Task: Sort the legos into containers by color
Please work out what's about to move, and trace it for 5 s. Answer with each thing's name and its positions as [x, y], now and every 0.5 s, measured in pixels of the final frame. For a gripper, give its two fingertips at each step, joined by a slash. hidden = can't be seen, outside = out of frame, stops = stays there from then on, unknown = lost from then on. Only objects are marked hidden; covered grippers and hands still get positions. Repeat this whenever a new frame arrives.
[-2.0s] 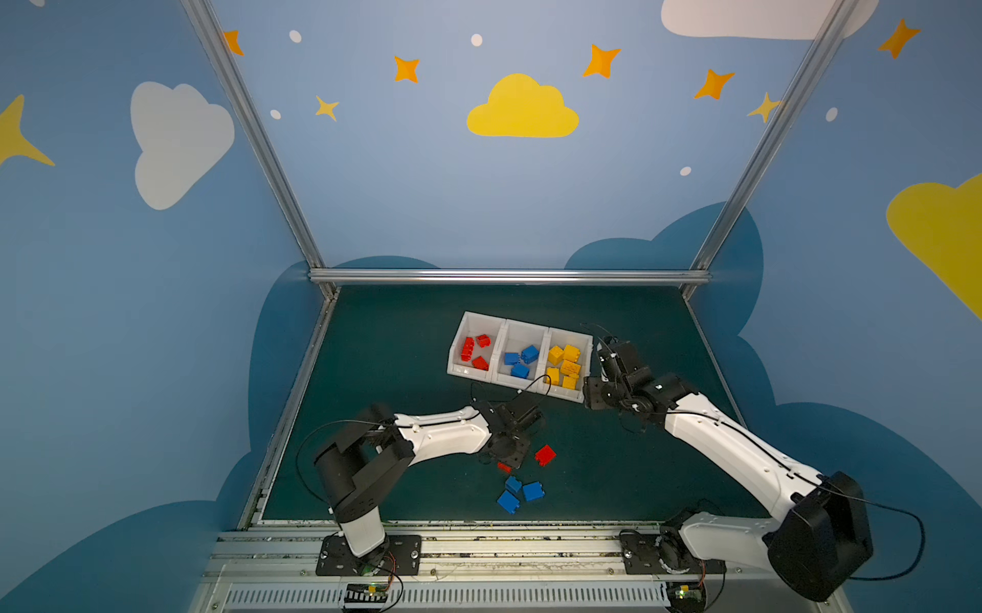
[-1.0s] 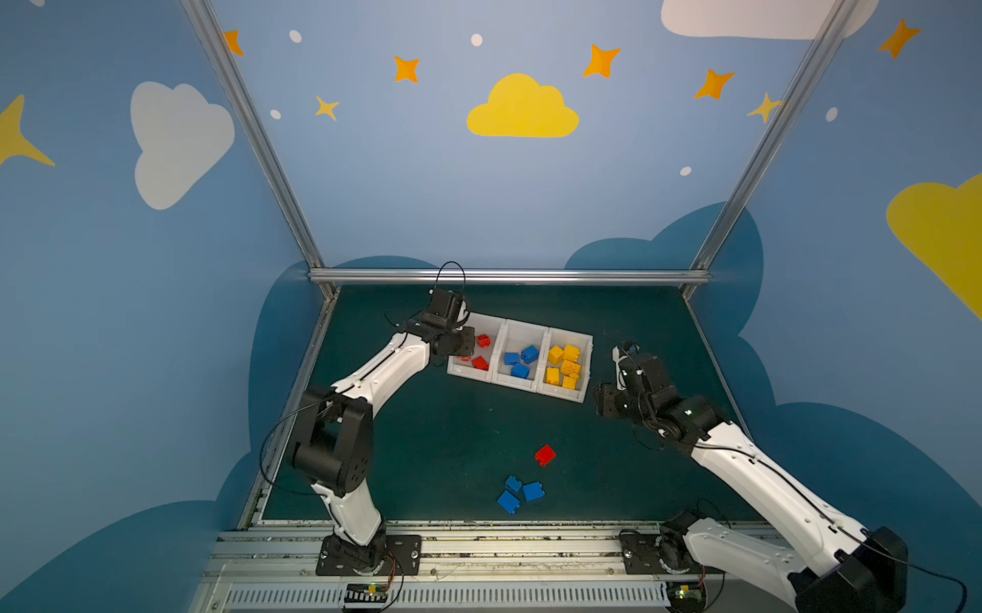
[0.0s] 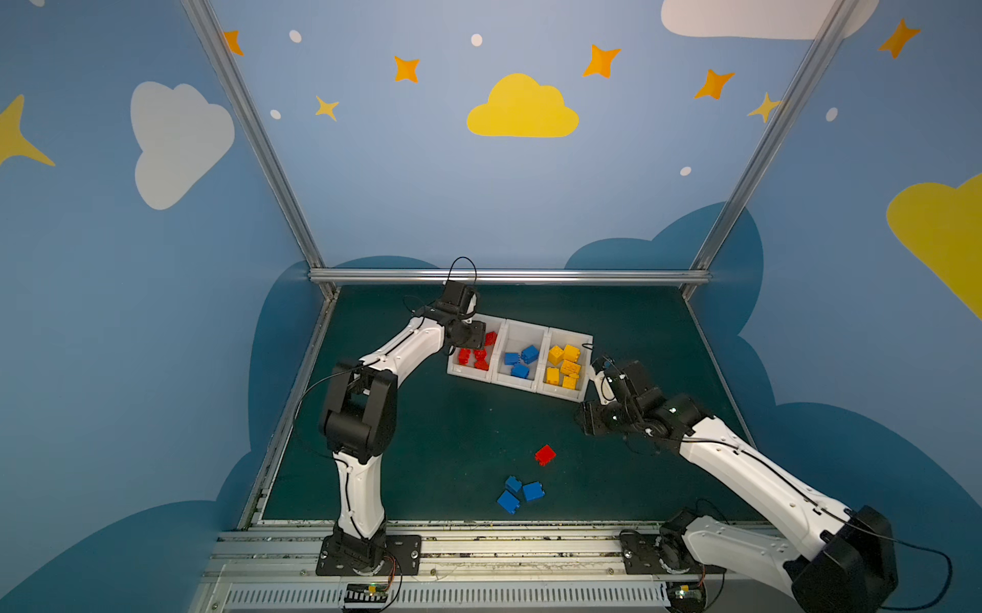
blue lego brick: [514, 484] [514, 484] [514, 484] [514, 484] [513, 465] [511, 437] hidden [526, 362] stops
robot's left gripper: [461, 335]/[482, 338] [446, 350]/[470, 351] [422, 388]/[448, 387] [416, 401]/[442, 398] [415, 402]/[440, 399] [417, 405]/[442, 402] [424, 417]/[448, 413] [435, 421]/[459, 420] [470, 459]/[493, 472] [492, 483]/[514, 503] [499, 494]/[517, 513]
robot's right gripper: [575, 416]/[596, 413] [546, 443]/[564, 436] [508, 474]/[526, 461] [514, 489]/[525, 480] [517, 484]/[523, 479] [515, 383]/[521, 379] [523, 358]/[531, 354] [519, 351]/[536, 344] [549, 377]/[569, 370] [570, 402]/[591, 396] [575, 403]/[596, 398]

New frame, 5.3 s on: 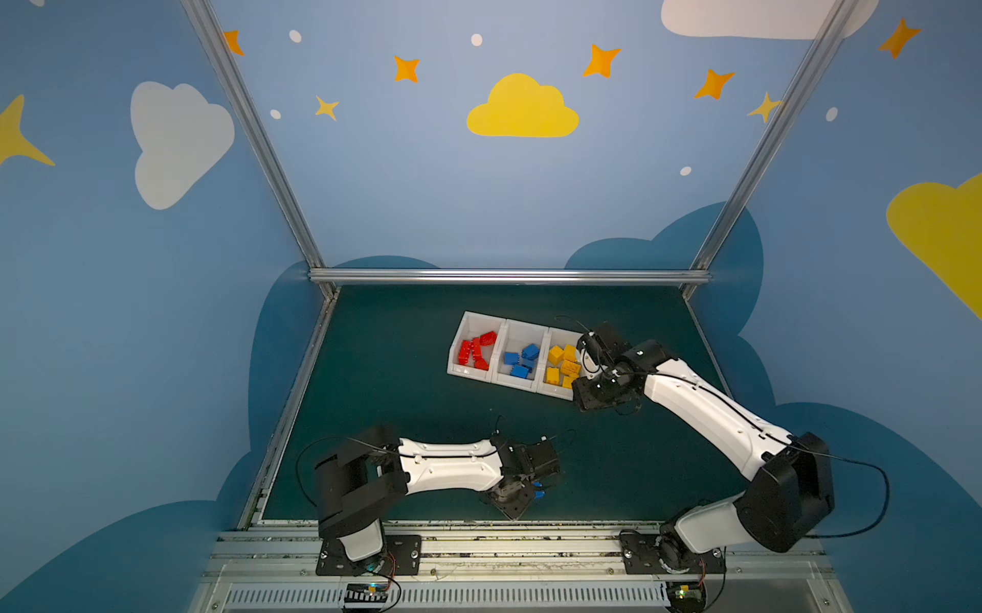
robot's left gripper: [500, 496]/[514, 510] [499, 452]/[512, 461] [511, 338]/[525, 343] [509, 328]/[526, 335] [500, 339]/[519, 346] [466, 379]/[487, 383] [449, 395]/[471, 397] [448, 398]/[470, 400] [446, 401]/[469, 402] [439, 403]/[462, 404] [432, 411]/[456, 411]
robot's right gripper: [576, 402]/[597, 397] [580, 400]/[600, 396] [588, 397]/[608, 394] [590, 402]/[612, 398] [590, 416]/[612, 411] [553, 468]/[574, 459] [529, 489]/[550, 478] [523, 495]/[543, 485] [525, 495]/[539, 488] [506, 412]/[520, 406] [509, 347]/[522, 343]

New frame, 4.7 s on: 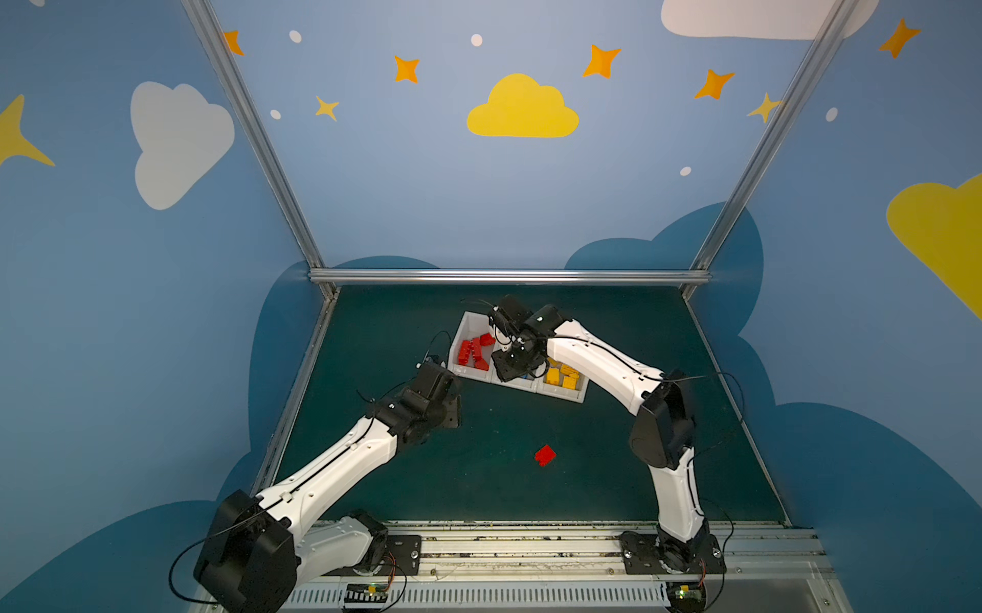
red lego brick: [545, 455] [545, 455] [545, 455] [545, 455] [545, 455] [545, 455] [545, 455] hidden hidden hidden [483, 356]
robot's right gripper: [501, 374]/[514, 368] [514, 344]/[529, 339] [513, 345]/[532, 339] [535, 383]/[554, 376] [545, 451]/[563, 439] [537, 456]/[555, 445] [538, 461]/[552, 452] [525, 437]/[537, 429] [484, 357]/[495, 350] [477, 342]/[488, 335] [474, 339]/[490, 328]

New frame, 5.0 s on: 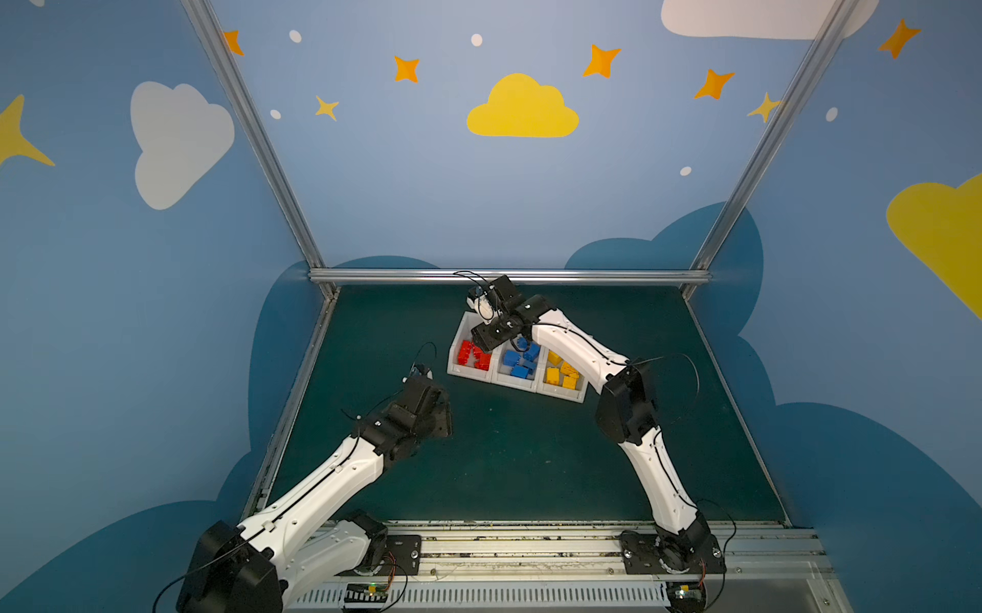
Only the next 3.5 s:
robot's left gripper: [424, 415]/[449, 414] [361, 387]/[402, 379] [369, 383]/[405, 379] [378, 375]/[413, 375] stops
robot's right gripper: [475, 340]/[492, 329] [591, 321]/[628, 318] [637, 381]/[675, 387] [629, 373]/[665, 379] [628, 373]/[664, 379] [629, 373]/[665, 378] [622, 360]/[658, 362] [625, 367]/[660, 371]

